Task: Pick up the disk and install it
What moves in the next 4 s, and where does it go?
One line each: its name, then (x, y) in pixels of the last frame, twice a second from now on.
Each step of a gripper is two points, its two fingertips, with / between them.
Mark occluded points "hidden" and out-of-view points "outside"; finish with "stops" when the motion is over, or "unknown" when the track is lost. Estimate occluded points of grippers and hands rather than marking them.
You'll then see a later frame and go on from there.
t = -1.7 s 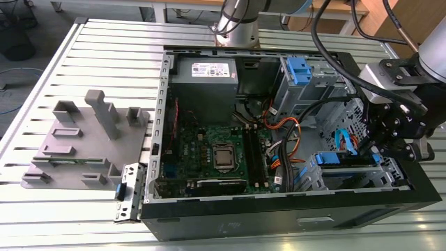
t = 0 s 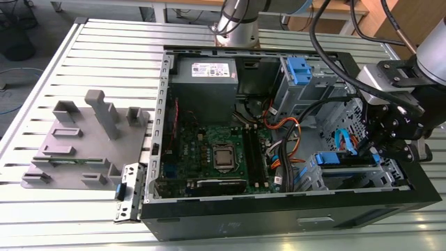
black robot gripper: (355, 152)/(358, 155) (355, 152)/(358, 155) (355, 153)/(357, 156) (354, 153)/(357, 156) (354, 153)/(357, 156) (355, 152)/(358, 155) (358, 150)/(361, 153) (360, 147)/(364, 151) (362, 145)/(366, 150)

